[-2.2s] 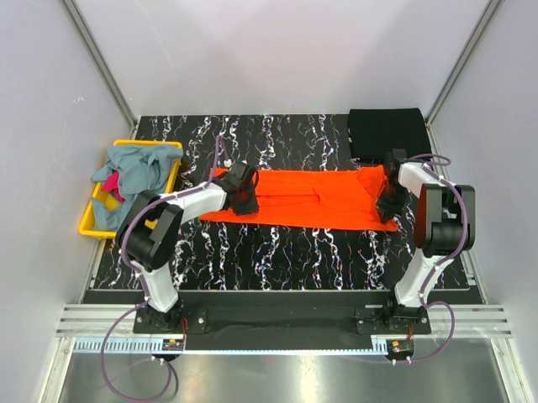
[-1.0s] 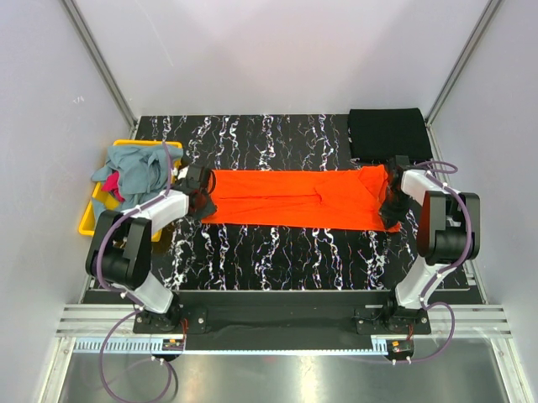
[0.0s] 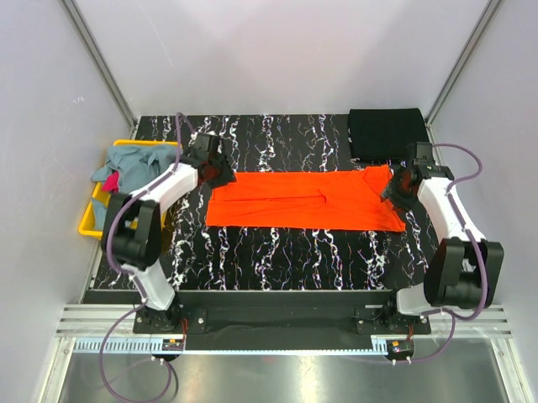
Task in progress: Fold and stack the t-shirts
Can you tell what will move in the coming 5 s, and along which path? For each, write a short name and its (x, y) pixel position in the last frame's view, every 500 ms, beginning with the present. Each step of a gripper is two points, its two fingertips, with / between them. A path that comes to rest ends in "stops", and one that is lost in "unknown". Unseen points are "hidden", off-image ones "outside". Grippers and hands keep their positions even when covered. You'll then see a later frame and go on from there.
orange t-shirt: (303, 200) (300, 201) (283, 206) (278, 211) (274, 206) (265, 198) stops
robot's left gripper: (227, 183)/(235, 180) (220, 194)/(227, 191) (195, 221)/(201, 217) (186, 197)/(194, 191) (182, 192)/(192, 186) (202, 201)/(215, 196) (233, 226)/(243, 226) (231, 243)/(240, 243) (229, 247)/(239, 246) (229, 247)/(239, 246) (224, 246)/(239, 243)
robot's right gripper: (381, 199)/(393, 207) (368, 187)/(391, 204) (358, 188)/(375, 203) (341, 197)/(350, 207) (332, 179)/(341, 187) (311, 151)/(320, 157) (308, 134)/(322, 145) (327, 147)/(338, 155) (341, 160)/(350, 168) (344, 155)/(348, 159) (345, 150)/(345, 150)

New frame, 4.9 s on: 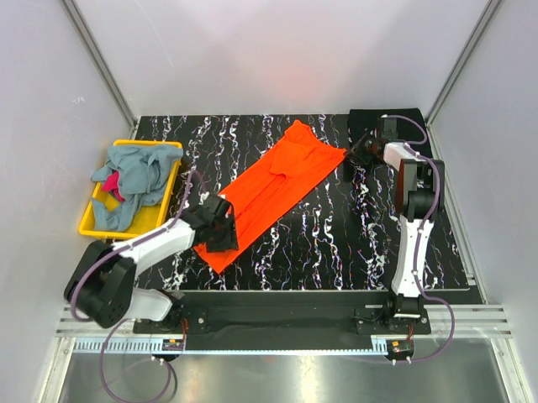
orange t-shirt: (263, 196) (267, 191) (270, 187) (272, 185) (272, 185) (274, 185) (283, 194) (295, 208) stops
robot's left gripper: (225, 249)/(238, 247) (212, 209)/(229, 207) (195, 187)/(211, 184) (195, 193)/(211, 191) (195, 192)/(211, 190) (195, 192)/(211, 190) (229, 236)/(243, 236) (244, 259)/(258, 261) (250, 270)/(257, 271) (255, 276)/(257, 276) (253, 281)/(261, 282)
robot's right gripper: (345, 154)/(345, 154) (343, 127)/(346, 130) (344, 146)/(355, 158) (283, 221)/(296, 231) (256, 252)/(267, 258) (249, 262)/(250, 262) (290, 276)/(290, 276) (314, 291)/(314, 291) (318, 291)/(318, 291) (323, 293)/(323, 293) (323, 292)/(323, 292)

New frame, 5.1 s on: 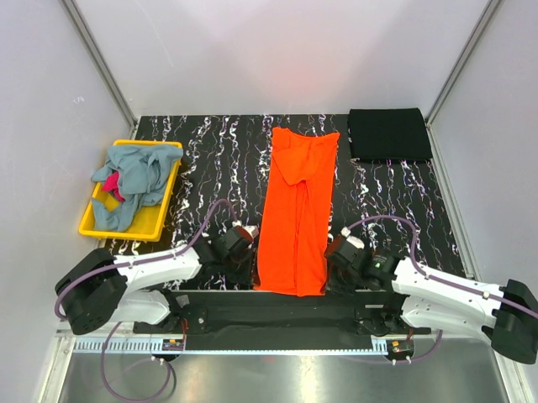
orange t-shirt: (298, 211) (298, 212) (299, 201) (300, 186) (300, 181) stops
robot's left gripper: (255, 282)/(260, 283) (261, 283)/(261, 283) (275, 241)/(275, 241) (273, 192)/(273, 192) (271, 182)/(271, 182) (272, 173)/(272, 172) (261, 175)/(269, 172) (265, 183)/(267, 182) (269, 175)/(271, 175) (269, 164)/(272, 163) (262, 171)/(267, 169)
robot's right gripper: (323, 291)/(323, 291) (328, 292)/(328, 292) (327, 251)/(327, 251) (330, 205)/(330, 205) (330, 182)/(330, 182) (328, 180)/(328, 180) (330, 175)/(335, 176) (324, 185)/(326, 185) (310, 188)/(311, 188) (313, 172)/(315, 173) (333, 174)/(338, 176)

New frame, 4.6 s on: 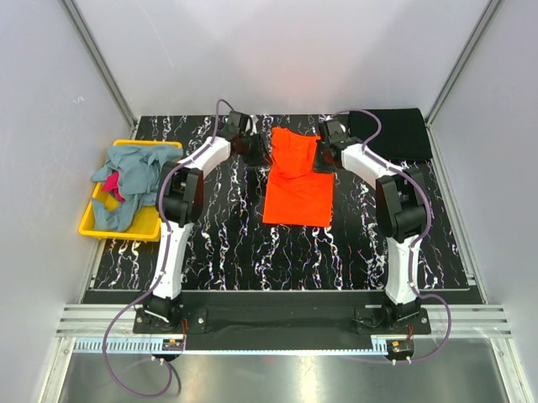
robot's left gripper: (267, 163)/(271, 162) (263, 174)/(267, 172) (274, 171)/(277, 170) (270, 171)/(274, 169) (265, 174)/(272, 171) (269, 173)/(274, 171) (273, 171)/(273, 171) (272, 169)/(279, 165) (261, 174)/(269, 171) (251, 202)/(260, 198) (259, 210)/(268, 207)
robot's right gripper: (315, 170)/(318, 171) (331, 176)/(337, 178) (325, 182)/(331, 184) (326, 185)/(335, 187) (324, 176)/(335, 177) (328, 177)/(333, 178) (335, 178)/(335, 178) (336, 182)/(337, 182) (338, 182)/(341, 183) (309, 178)/(309, 178) (302, 181)/(303, 181)

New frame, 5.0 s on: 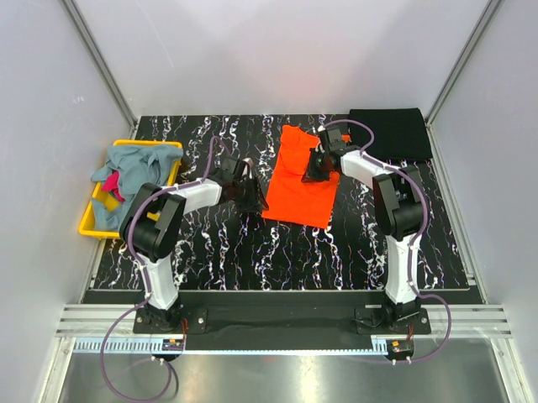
robot's left gripper: (259, 210)/(268, 208) (265, 210)/(265, 210) (268, 211)/(268, 211) (269, 212)/(269, 212) (271, 213)/(271, 213) stops
robot's right gripper: (303, 180)/(303, 180) (303, 176)/(304, 176) (302, 175)/(302, 175) (301, 168)/(301, 168) (303, 164)/(303, 164) (300, 176)/(300, 176) (297, 171)/(298, 171) (291, 173)/(291, 173) (294, 175)/(294, 175) (297, 173)/(297, 173) (297, 168)/(297, 169)

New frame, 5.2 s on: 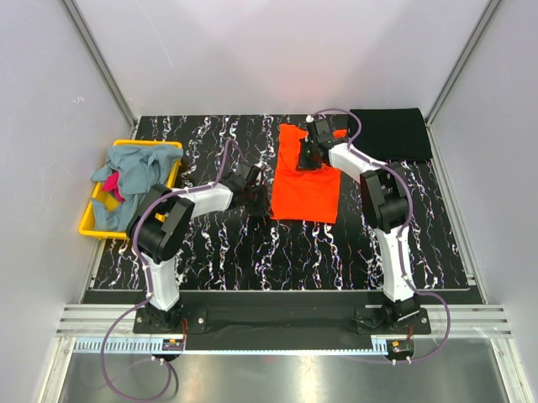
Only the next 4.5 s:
robot's left gripper: (272, 214)/(272, 214) (273, 214)/(273, 214) (273, 214)/(273, 214) (273, 214)/(273, 214) (273, 214)/(273, 214) (273, 214)/(273, 214) (269, 221)/(273, 220) (264, 221)/(273, 219) stops
robot's right gripper: (298, 168)/(298, 168) (295, 172)/(295, 172) (291, 175)/(291, 175) (293, 178)/(293, 178) (296, 171)/(296, 171) (300, 165)/(300, 165) (307, 164)/(314, 164) (331, 207)/(345, 216) (330, 218)/(339, 226) (334, 224)/(334, 224)

